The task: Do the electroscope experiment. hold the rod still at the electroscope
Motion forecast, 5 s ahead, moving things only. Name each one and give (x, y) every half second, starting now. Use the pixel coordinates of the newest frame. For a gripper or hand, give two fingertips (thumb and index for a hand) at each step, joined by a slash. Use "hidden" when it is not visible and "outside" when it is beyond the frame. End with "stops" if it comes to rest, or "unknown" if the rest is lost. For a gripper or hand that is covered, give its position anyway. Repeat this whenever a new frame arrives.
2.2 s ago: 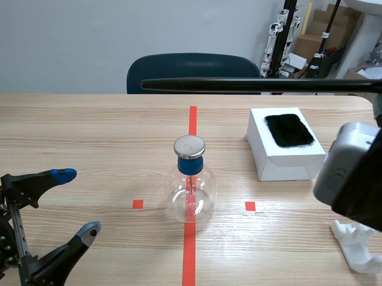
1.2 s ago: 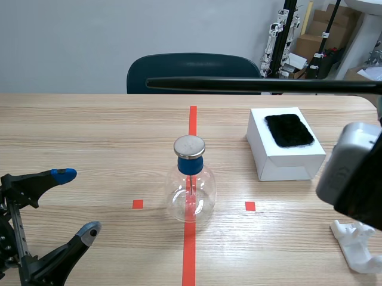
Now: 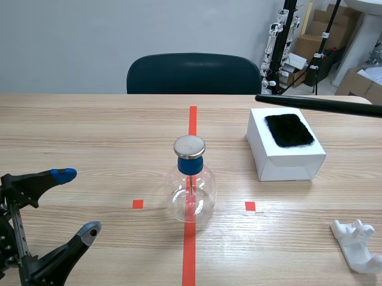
black rod: (355, 108) (328, 101) (301, 93) (292, 105) (283, 115) stops
human hand: outside outside outside outside outside (40, 78)/(49, 80) (160, 111)/(174, 113) (184, 126)/(195, 137) outside outside outside
robot's right gripper: outside outside outside (365, 98)/(368, 91) (354, 105)/(357, 98) stops

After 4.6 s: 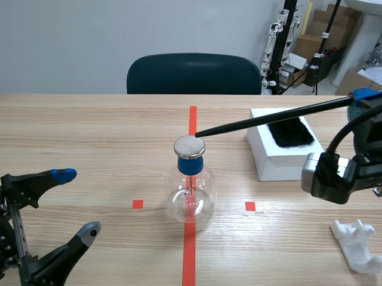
black rod: (282, 116) (282, 116) (283, 115) (295, 98) (315, 77) (321, 83) (320, 99) stops
robot's right gripper: (353, 104)/(355, 98) (353, 104)/(355, 98) (353, 104)/(355, 98) (371, 96)/(375, 88) outside outside outside stops

